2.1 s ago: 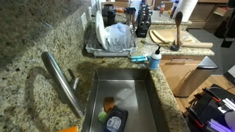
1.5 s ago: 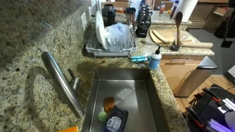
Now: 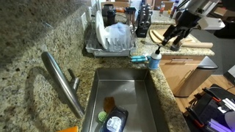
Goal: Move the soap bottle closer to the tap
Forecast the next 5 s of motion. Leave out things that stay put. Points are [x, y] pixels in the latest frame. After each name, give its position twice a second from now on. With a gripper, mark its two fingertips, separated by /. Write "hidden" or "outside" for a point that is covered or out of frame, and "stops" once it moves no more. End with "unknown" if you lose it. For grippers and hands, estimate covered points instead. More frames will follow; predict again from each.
gripper: [174, 43]/[163, 44] [163, 45]/[152, 46] [173, 35]/[159, 35] [167, 39]/[155, 38] [166, 43]/[154, 43] [166, 45]/[153, 44] [167, 47]/[154, 47] [164, 53]/[152, 53] [161, 54]/[153, 53] [157, 51]/[157, 51] [157, 48]/[157, 48]

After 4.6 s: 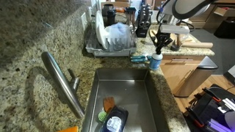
blue and white soap pump bottle: [156, 59] [154, 56] [152, 56] [151, 56] [151, 56] [151, 56] [151, 56] [151, 56] [152, 55] stops
gripper: [157, 51]/[157, 51] [156, 47]/[156, 47] [159, 44]/[153, 43] [163, 44]/[151, 43] [163, 47]/[150, 45] [163, 49]/[150, 48] [163, 49]/[150, 48] [163, 52]/[150, 51] [160, 52]/[150, 51] [156, 51]/[154, 51] [157, 50]/[154, 50]

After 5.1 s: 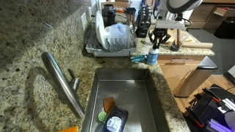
gripper: [157, 48]/[154, 48] [158, 38]/[155, 38] [166, 36]/[157, 36] [165, 39]/[152, 37] [165, 40]/[151, 38] [166, 42]/[153, 40] [166, 42]/[153, 41] [166, 45]/[153, 44] [166, 46]/[152, 44] [166, 48]/[152, 47] [166, 51]/[153, 50]

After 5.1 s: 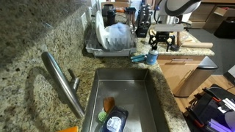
gripper: [166, 51]/[153, 50] [162, 51]/[155, 50] [157, 50]/[157, 50] [147, 46]/[147, 46] [147, 45]/[143, 45] [167, 39]/[154, 39] [165, 44]/[151, 43] [161, 51]/[148, 48] [161, 52]/[151, 47] [163, 52]/[153, 47] [161, 52]/[153, 49]

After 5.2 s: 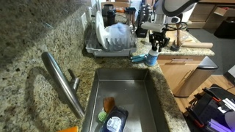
blue and white soap pump bottle: [153, 56] [145, 58] [138, 59] [131, 61] [123, 64] [115, 67] [106, 69] [95, 69] [93, 67] [91, 66] [89, 66]
gripper: [159, 51]/[153, 49] [157, 51]/[154, 50] [147, 55]/[144, 54] [132, 56]/[129, 55] [121, 56]/[117, 55] [122, 57]/[118, 56] [105, 64]/[101, 64] [97, 64]/[93, 64] [94, 60]/[90, 59] [93, 59]/[89, 58] [92, 60]/[88, 59]

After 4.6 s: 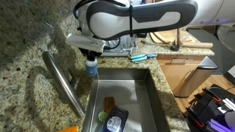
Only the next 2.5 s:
blue and white soap pump bottle: [91, 65] [88, 66] [85, 67] [82, 67] [80, 67] [78, 66]
gripper: [93, 59]/[89, 58] [91, 61]/[87, 60] [90, 64]/[86, 63] [84, 62]/[80, 61] [87, 63]/[77, 59] [82, 54]/[68, 44]

